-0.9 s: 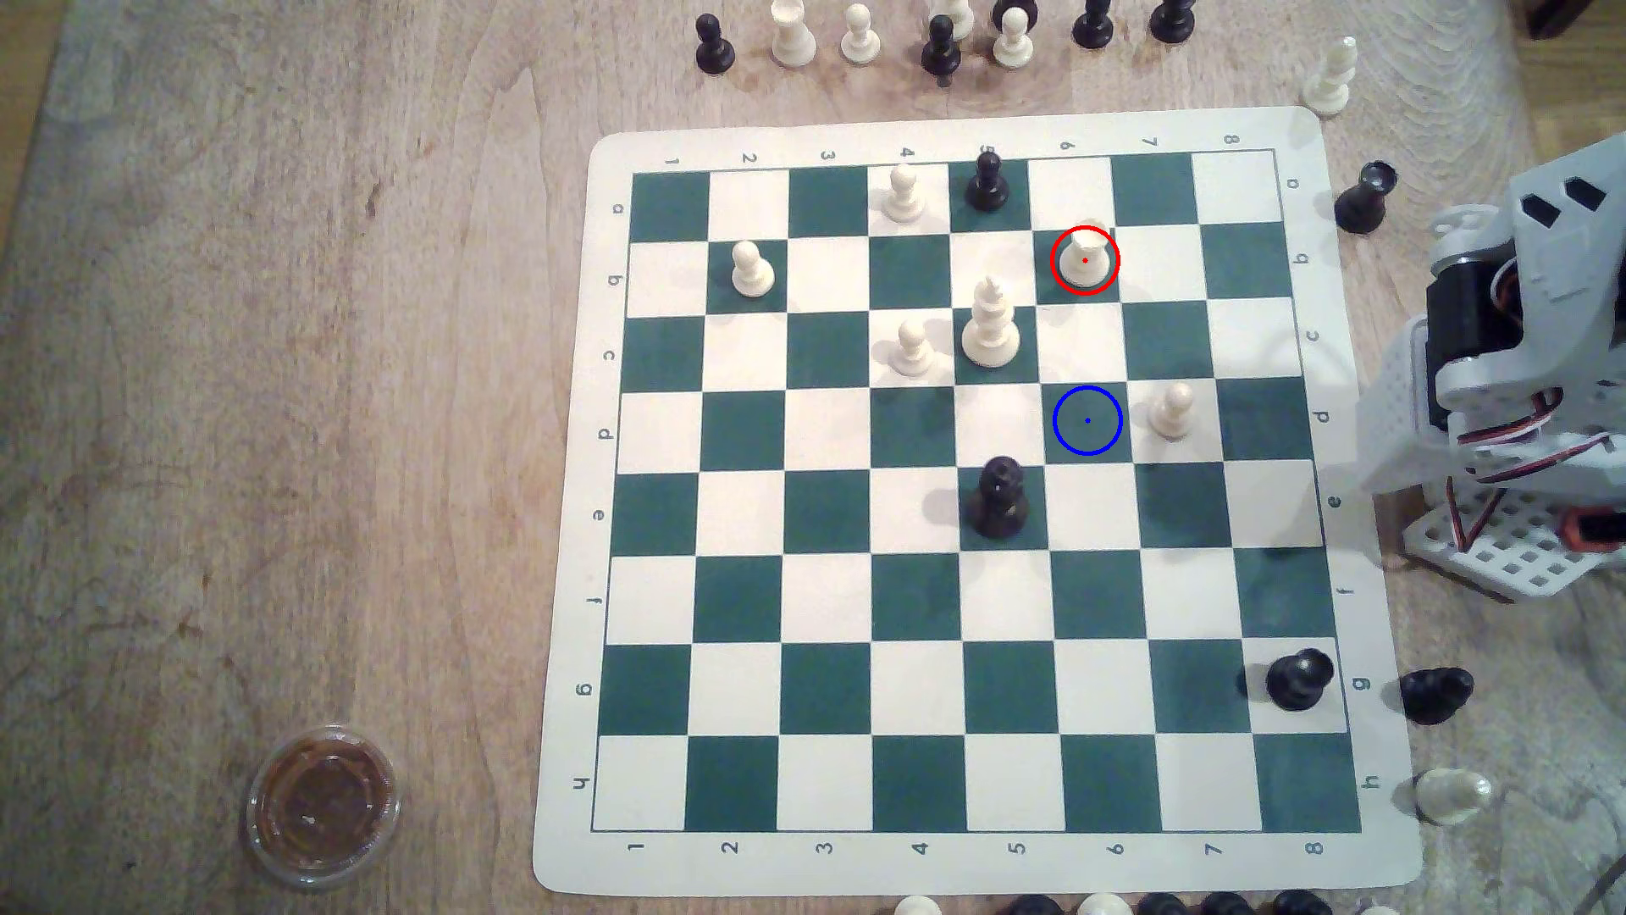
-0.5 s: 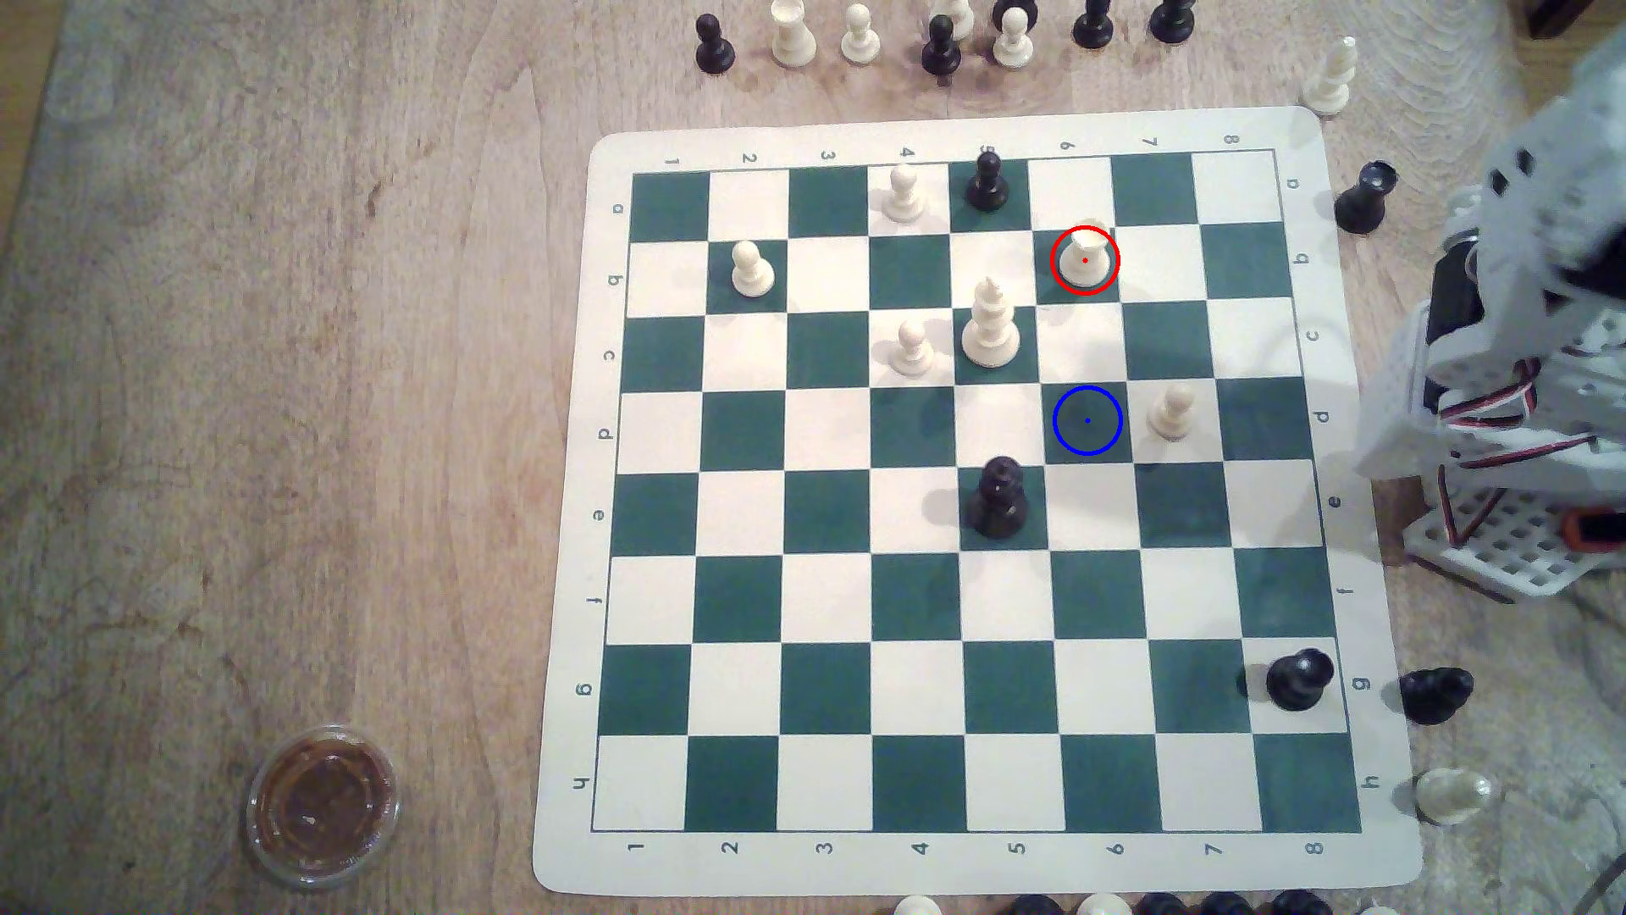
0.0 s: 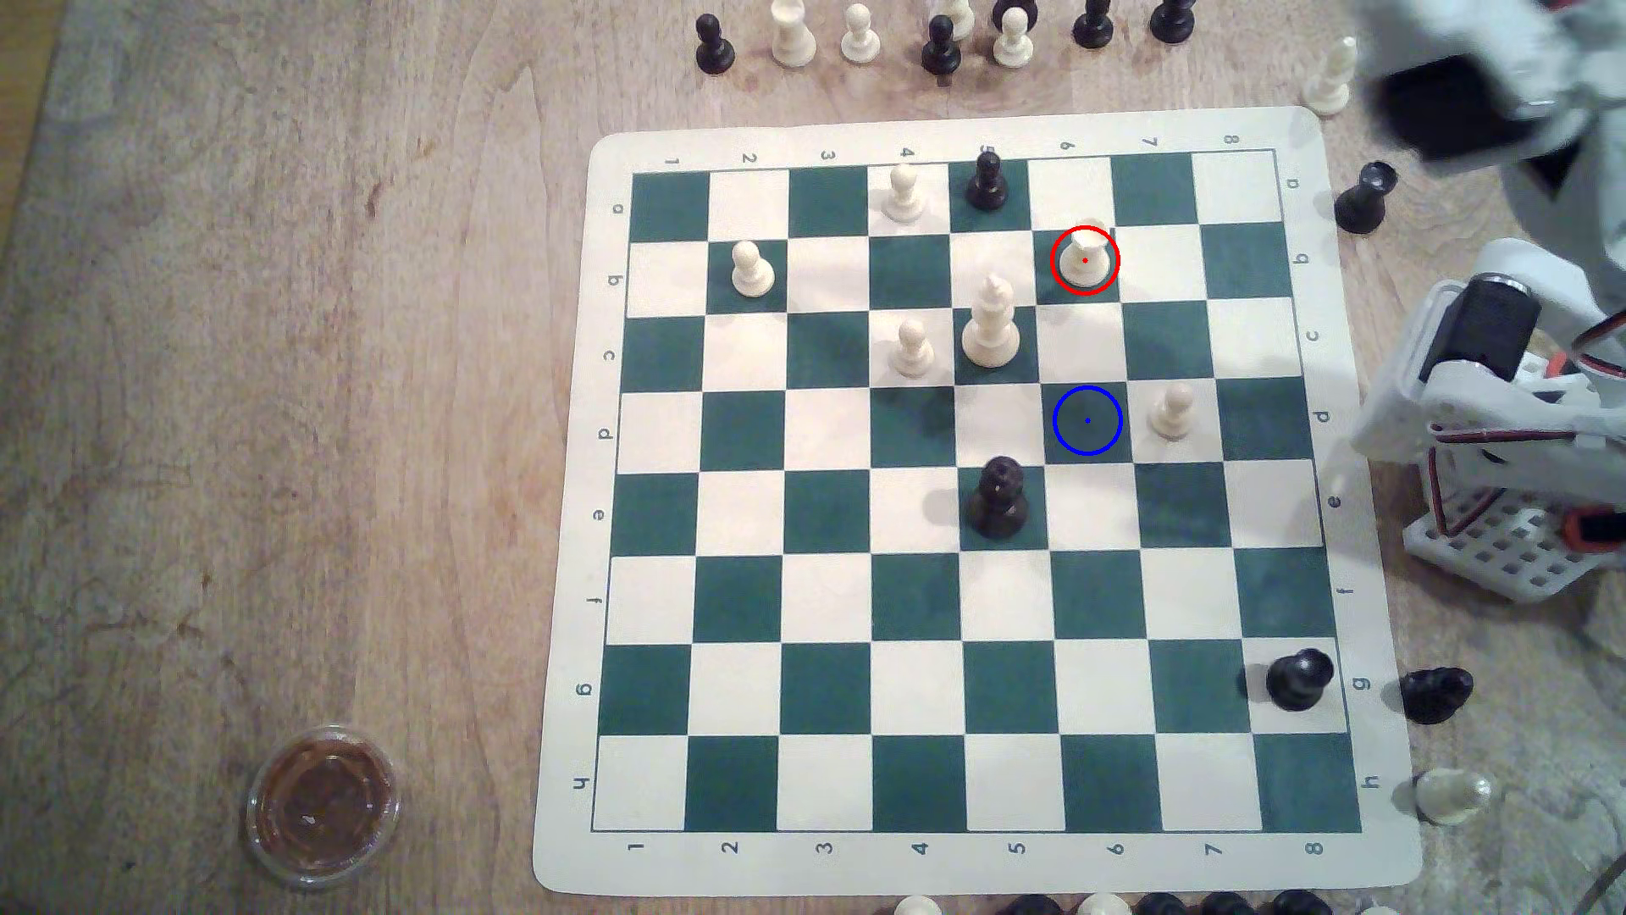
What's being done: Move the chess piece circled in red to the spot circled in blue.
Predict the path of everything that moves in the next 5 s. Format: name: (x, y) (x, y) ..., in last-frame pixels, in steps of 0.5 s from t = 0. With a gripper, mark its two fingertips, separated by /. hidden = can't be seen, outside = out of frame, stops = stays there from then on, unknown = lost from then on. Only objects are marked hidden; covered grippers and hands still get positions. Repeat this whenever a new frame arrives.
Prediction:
gripper: outside (1171, 92)/(1170, 93) (1243, 184)/(1242, 185) (1243, 187)/(1231, 204) (1207, 196)/(1176, 239) (1176, 235)/(1144, 280) (1132, 244)/(1102, 287) (1109, 250)/(1083, 293) (1081, 227)/(1057, 265) (1071, 218)/(1051, 252) (1074, 217)/(1060, 240)

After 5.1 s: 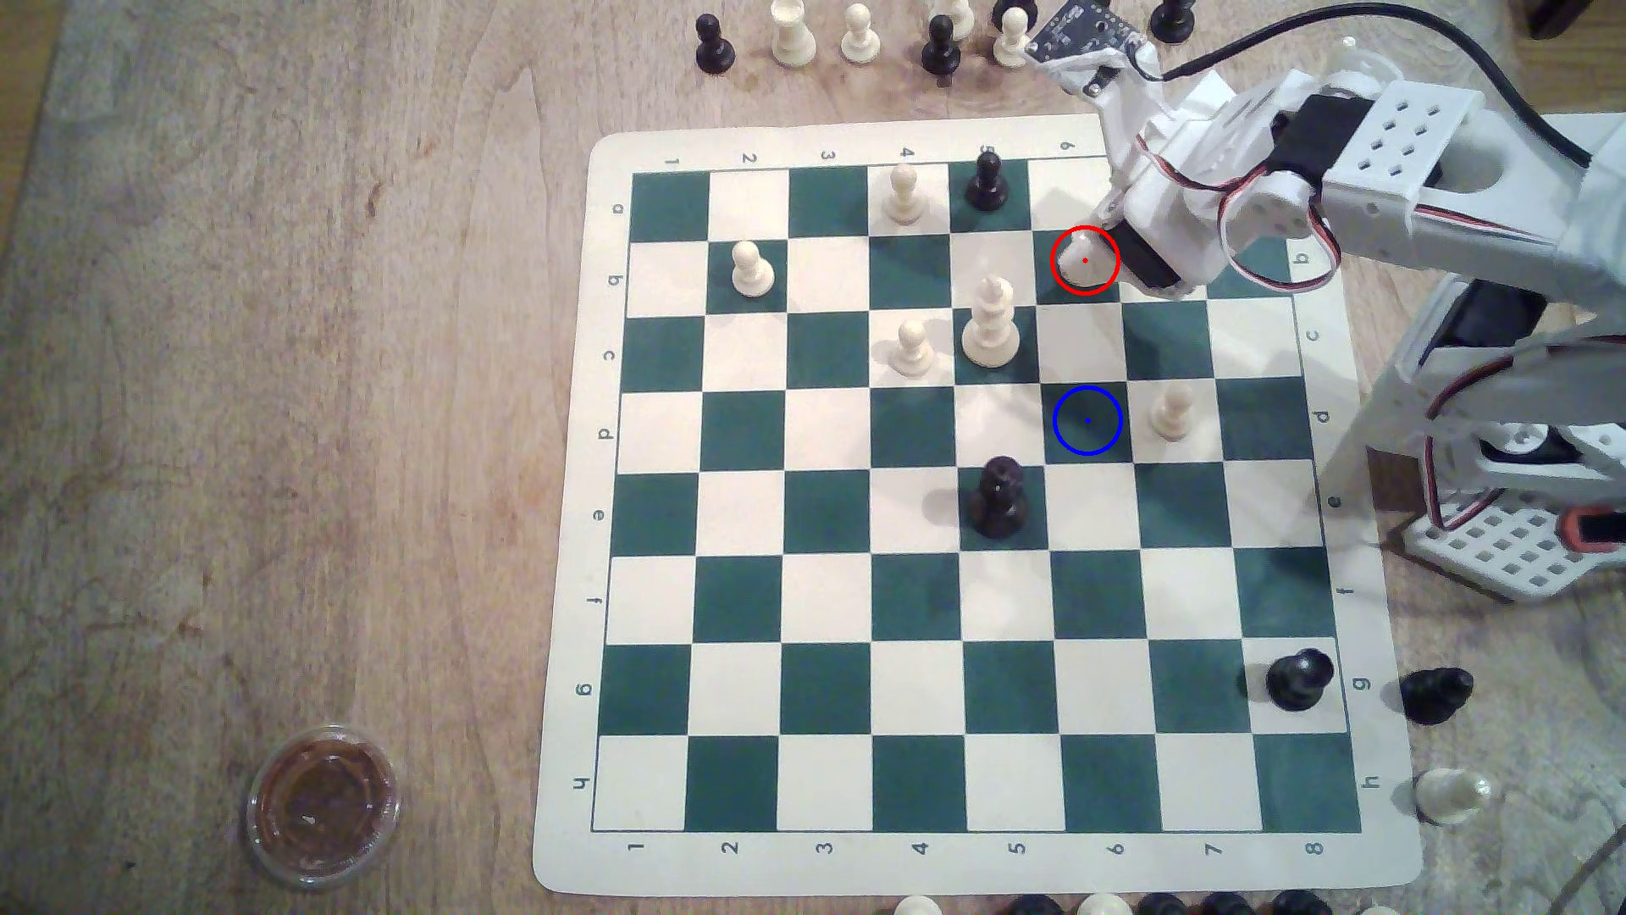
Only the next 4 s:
white chess rook: (1085, 259) (1085, 259) (1085, 252) (1086, 305) (1086, 358) (1087, 412) stops
gripper: (1079, 221)/(1065, 245) (1080, 219)/(1067, 240) (1077, 220)/(1069, 234) (1096, 319)/(1091, 335) (1071, 384)/(1069, 400) (1060, 390)/(1058, 406) (1077, 392)/(1075, 408) (1073, 390)/(1066, 444) (1126, 330)/(1118, 402)

